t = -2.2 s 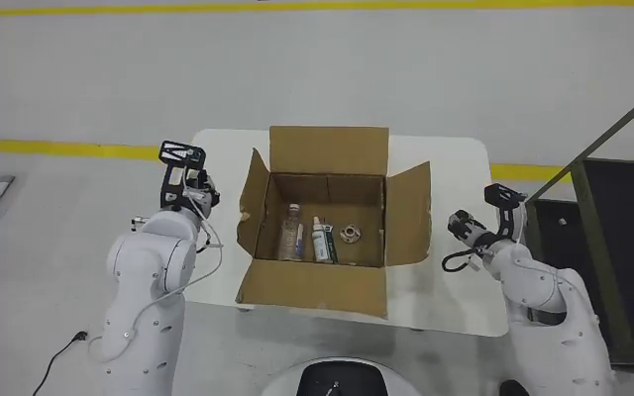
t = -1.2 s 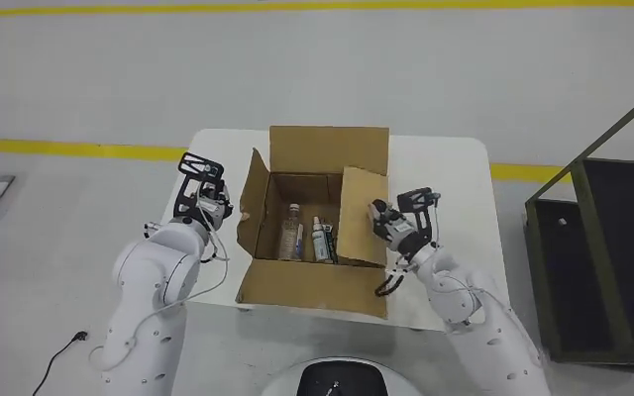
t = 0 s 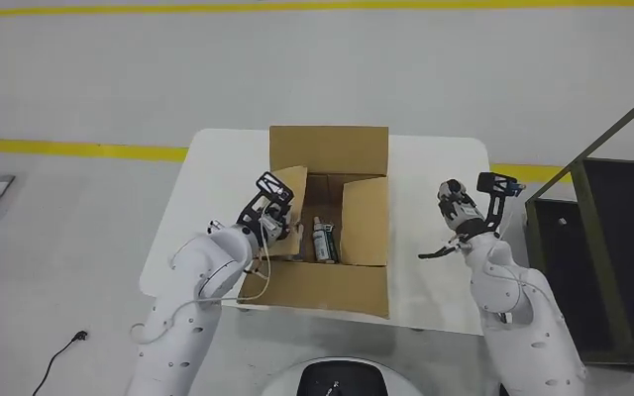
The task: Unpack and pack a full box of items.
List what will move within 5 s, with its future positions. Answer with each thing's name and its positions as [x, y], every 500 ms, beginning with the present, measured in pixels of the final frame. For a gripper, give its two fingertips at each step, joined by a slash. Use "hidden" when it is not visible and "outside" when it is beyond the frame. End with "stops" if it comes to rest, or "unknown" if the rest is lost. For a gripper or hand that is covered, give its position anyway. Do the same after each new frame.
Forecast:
left gripper: [284, 205]/[288, 208] [271, 198]/[292, 208] [258, 190]/[295, 209] [262, 191]/[296, 231] [270, 195]/[291, 252] [261, 221]/[267, 277] [226, 263]/[218, 317] [260, 273]/[249, 325] [283, 268]/[276, 310] [283, 226]/[284, 272] [280, 185]/[291, 237]
right gripper: [441, 185]/[446, 182] [437, 184]/[442, 181] [433, 183]/[438, 180] [429, 185]/[434, 182] [425, 186]/[430, 183] [421, 186]/[426, 183] [418, 183]/[423, 180] [421, 181]/[426, 178] [425, 182]/[430, 179] [431, 178]/[436, 175] [438, 170]/[443, 167]

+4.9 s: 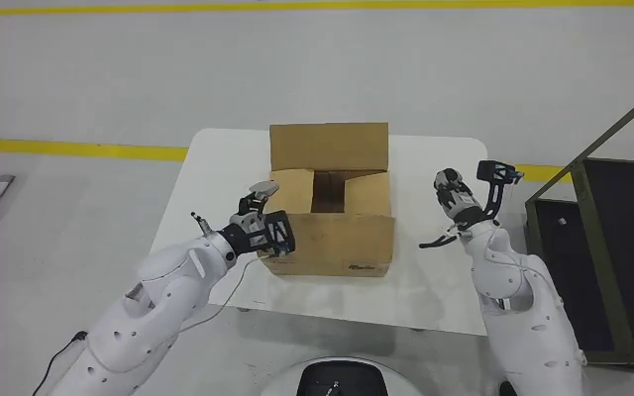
left gripper: [278, 185]/[288, 239] [286, 185]/[300, 229] [283, 179]/[298, 222] [283, 177]/[299, 221] [286, 178]/[302, 222] [284, 180]/[299, 224] [274, 185]/[291, 228] [271, 187]/[287, 230] [267, 185]/[284, 227] [255, 179]/[273, 221] [235, 176]/[258, 216]
right gripper: [437, 174]/[442, 171] [445, 154]/[450, 150] [413, 145]/[417, 141] [409, 149]/[412, 145] [387, 148]/[389, 143] [385, 149]/[388, 144] [371, 172]/[373, 167] [366, 176]/[369, 172] [356, 190]/[360, 186] [349, 200]/[354, 196] [348, 200]/[353, 196]

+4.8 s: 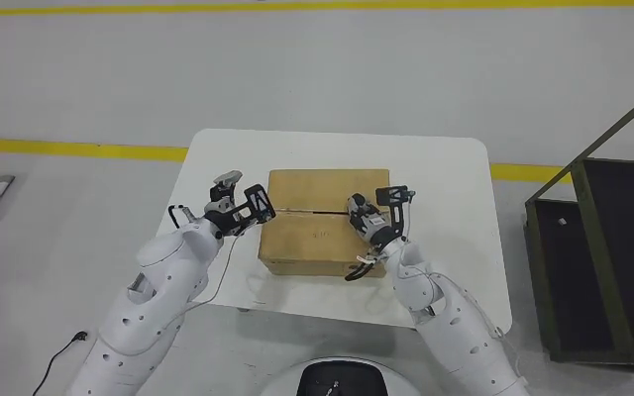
clear tape strip: hidden [254, 210] [254, 210] [254, 210] [253, 210] [253, 209] [255, 206] [260, 198] [266, 189] [280, 180] [289, 174]
left gripper: [241, 172]/[262, 215] [227, 182]/[253, 218] [218, 196]/[255, 223] [212, 200]/[255, 219] [222, 200]/[249, 211] [229, 194]/[247, 202] [221, 177]/[259, 198] [226, 157]/[264, 189] [234, 150]/[276, 177] [254, 146]/[297, 173] [261, 142]/[303, 169]

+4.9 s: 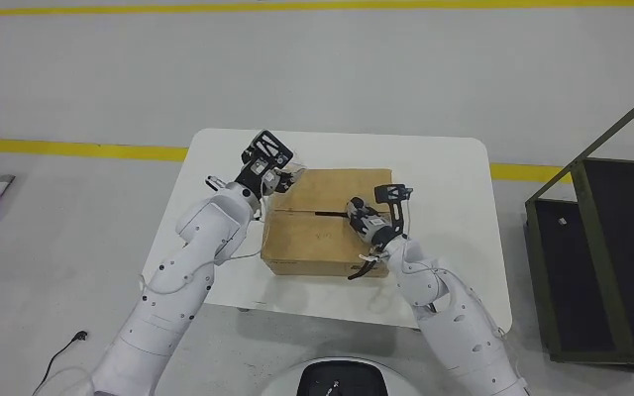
clear tape strip: [287, 174] [295, 176] [308, 184] [314, 188] [315, 188] [315, 188] [315, 189] [315, 192] [316, 195] [314, 188] [314, 188]
left gripper: [260, 142]/[302, 169] [270, 141]/[311, 171] [295, 136]/[332, 178] [250, 138]/[287, 178] [208, 151]/[252, 184] [201, 154]/[247, 185] stops
right gripper: [347, 205]/[352, 201] [366, 193]/[371, 190] [411, 180]/[417, 177] [399, 153]/[405, 176] [367, 136]/[372, 178] [351, 131]/[362, 173] [340, 138]/[354, 170] [327, 150]/[345, 175] [318, 160]/[335, 179] [327, 160]/[330, 167] [330, 157]/[342, 179]

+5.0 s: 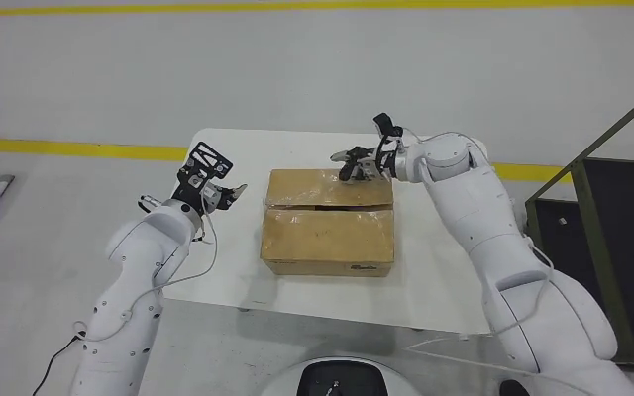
clear tape strip: [314, 188] [315, 190] [315, 191] [312, 190] [308, 189] [306, 185] [308, 187] [308, 197] [305, 190] [303, 183] [300, 176]
right gripper: [330, 157]/[342, 179] [332, 171]/[343, 192] [332, 181]/[343, 200] [327, 179]/[334, 192] [322, 177]/[325, 184] [315, 164]/[317, 171] [326, 165]/[337, 189] [317, 178]/[330, 198] [317, 171]/[327, 183] [317, 164]/[324, 168] [317, 156]/[321, 153]

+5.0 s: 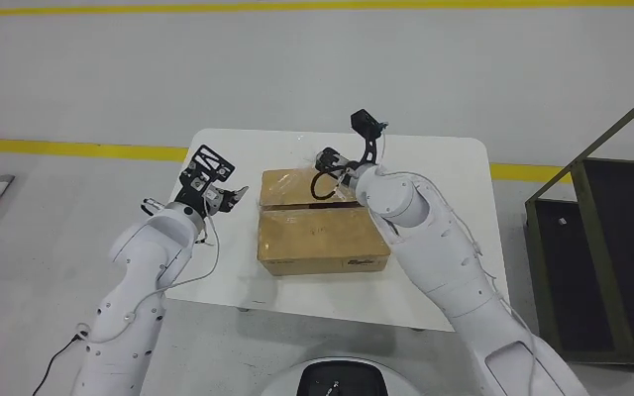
brown cardboard box: [323, 221] [324, 219] [326, 218] [327, 217] [329, 217] [331, 217] [334, 217] [342, 218] stops
clear tape strip: [300, 176] [304, 180] [307, 185] [311, 189] [315, 196] [318, 198] [319, 201] [326, 207] [326, 211] [328, 207] [329, 204]
right gripper: [317, 156]/[321, 153] [323, 166]/[328, 164] [330, 176]/[334, 174] [336, 185]/[341, 183] [342, 188]/[347, 187] [348, 187]/[353, 186] [346, 192]/[351, 191] [356, 206]/[361, 206] [358, 209]/[363, 209] [362, 207]/[398, 207] [335, 192]/[371, 188]

